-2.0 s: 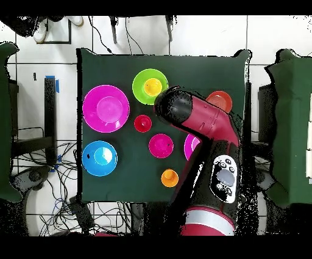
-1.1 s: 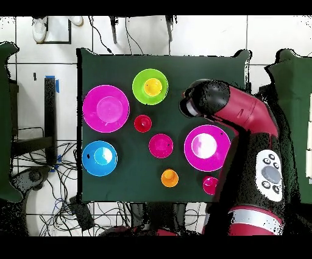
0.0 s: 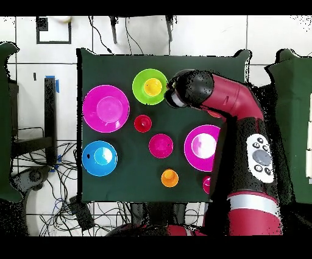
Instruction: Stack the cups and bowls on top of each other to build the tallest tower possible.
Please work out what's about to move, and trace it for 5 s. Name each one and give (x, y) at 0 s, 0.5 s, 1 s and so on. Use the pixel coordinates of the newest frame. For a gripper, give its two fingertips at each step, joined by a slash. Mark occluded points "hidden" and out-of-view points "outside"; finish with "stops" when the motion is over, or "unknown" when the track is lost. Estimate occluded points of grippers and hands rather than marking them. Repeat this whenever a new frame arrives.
gripper: (180, 89)/(187, 97) (164, 89)/(172, 97) (153, 95)/(161, 102) (155, 101)/(162, 108) (170, 102)/(178, 109) (193, 101)/(200, 108) (217, 88)/(223, 97) (220, 72)/(226, 79) (211, 66)/(218, 72) (204, 70)/(211, 77) (203, 77)/(210, 83)

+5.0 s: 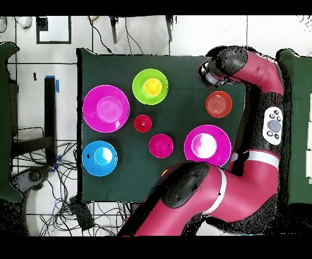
orange-red bowl: (219, 104) (219, 104) (219, 104) (219, 104) hidden hidden (225, 119) (226, 118) (227, 114) (225, 104) (216, 91)
gripper: (203, 77)/(210, 83) (209, 78)/(216, 84) (206, 85)/(213, 92) (202, 97)/(209, 103) (202, 105)/(208, 111) (205, 109)/(212, 114) (212, 112)/(213, 113) (215, 111)/(215, 111) (216, 109)/(216, 109) (215, 97)/(215, 97) (207, 80)/(207, 80)

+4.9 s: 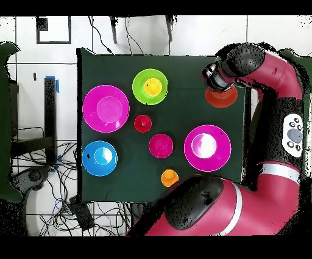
orange-red bowl: (221, 93) (196, 80) (187, 72) (187, 70) stops
gripper: (208, 82)/(208, 82) (193, 73)/(198, 79) (186, 78)/(192, 85) (185, 79)/(191, 86) (190, 83)/(197, 89) (201, 82)/(209, 87) (209, 68)/(217, 73) (204, 58)/(211, 64) (203, 57)/(208, 65) (196, 65)/(201, 72) (191, 65)/(196, 73)

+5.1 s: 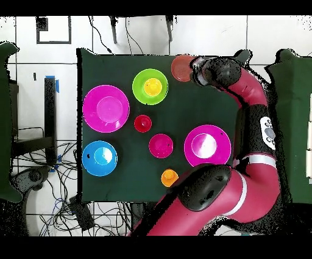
orange-red bowl: (184, 68) (189, 67) (190, 62) stops
gripper: (191, 66)/(196, 73) (184, 78)/(190, 85) (183, 93)/(183, 93) (186, 96)/(186, 96) (186, 94)/(193, 99) (189, 91)/(196, 96) (199, 75)/(206, 81) (207, 68)/(213, 75) (219, 69)/(224, 77) (214, 71)/(219, 79) (203, 71)/(208, 78)

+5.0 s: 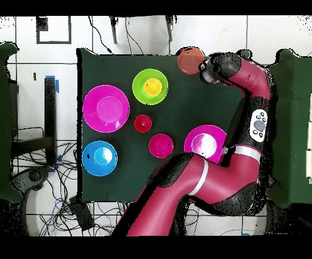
gripper: (203, 71)/(208, 78) (199, 72)/(205, 79) (204, 65)/(210, 73) (208, 55)/(214, 63) (205, 45)/(212, 54) (202, 43)/(208, 52) (198, 50)/(204, 58) (193, 58)/(199, 65) (191, 63)/(197, 70) (193, 70)/(198, 74) (200, 68)/(200, 68)

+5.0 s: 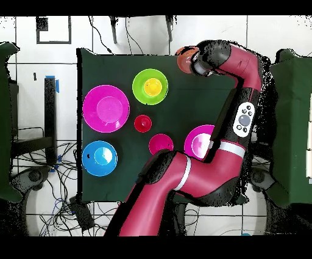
orange-red bowl: (190, 59) (190, 56) (191, 50) (192, 45) (191, 43) (181, 50) (170, 61) (161, 75) (157, 82) (154, 79) (149, 79)
gripper: (200, 68)/(200, 68) (200, 68)/(200, 68) (205, 58)/(205, 58) (207, 55)/(207, 55) (206, 52)/(206, 52) (195, 59)/(195, 59) (182, 71)/(182, 71) (172, 85)/(172, 85) (170, 92)/(170, 92) (166, 88)/(166, 88) (162, 89)/(162, 89)

